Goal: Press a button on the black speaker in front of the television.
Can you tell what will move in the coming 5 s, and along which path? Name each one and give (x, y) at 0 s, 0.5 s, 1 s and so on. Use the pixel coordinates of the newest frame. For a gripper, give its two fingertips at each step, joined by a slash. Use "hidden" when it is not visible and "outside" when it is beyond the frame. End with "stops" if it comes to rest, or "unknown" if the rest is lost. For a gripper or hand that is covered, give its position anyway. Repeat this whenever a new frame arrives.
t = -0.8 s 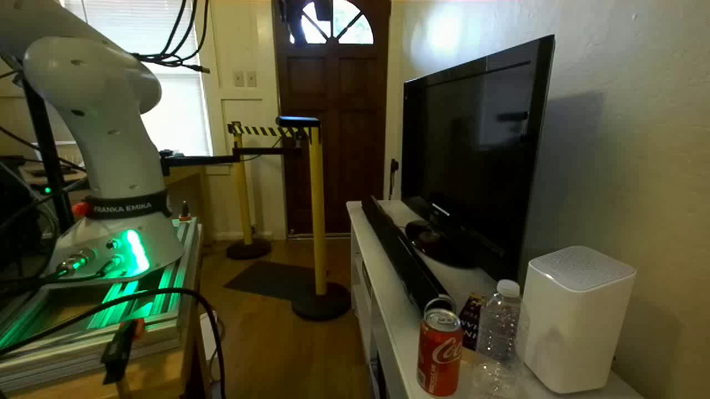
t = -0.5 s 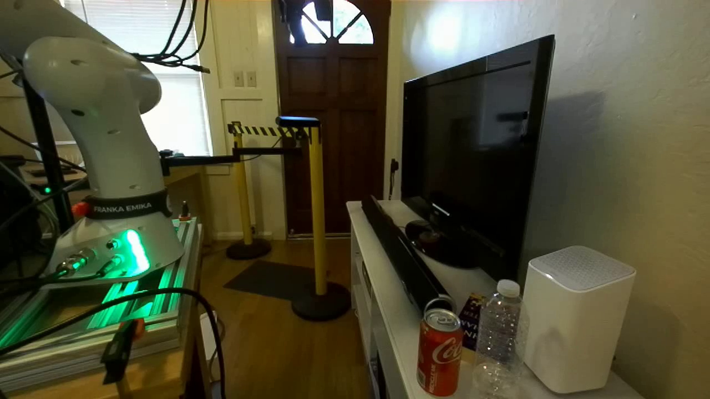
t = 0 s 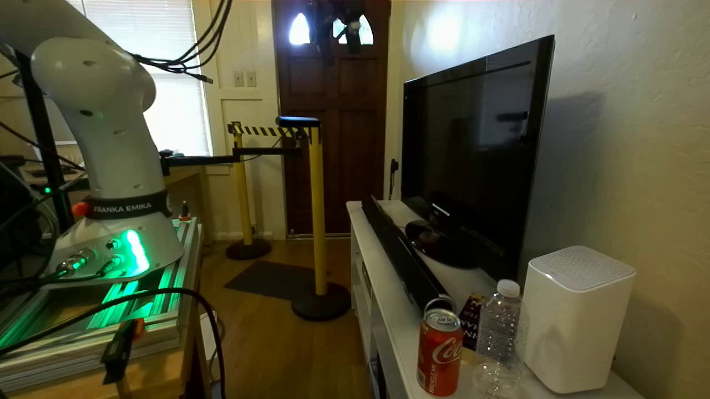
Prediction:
gripper: (357, 52)/(332, 65) (388, 120)/(368, 117) (395, 138)/(378, 131) (394, 153)/(376, 146) (395, 180)/(380, 170) (396, 183)/(382, 173) (401, 201)/(392, 193) (400, 213)/(398, 211) (401, 218)/(401, 218) (400, 223)/(400, 223) (401, 226)/(401, 226)

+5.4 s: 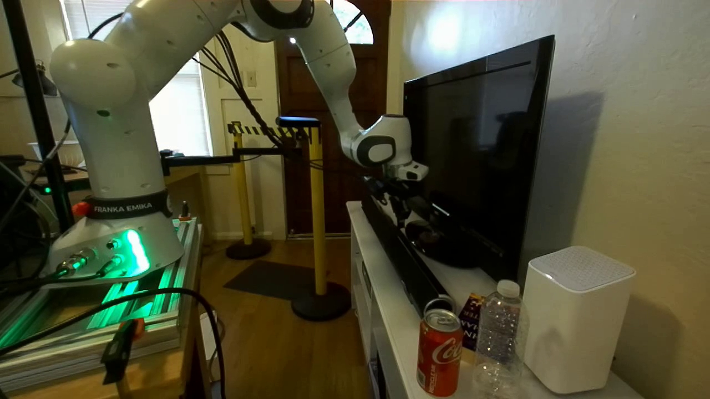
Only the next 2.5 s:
gripper: (402, 227)/(401, 226) (398, 227)/(398, 227) (399, 227)/(399, 227) (403, 220)/(403, 220) (401, 210)/(399, 207) (391, 184)/(386, 178)

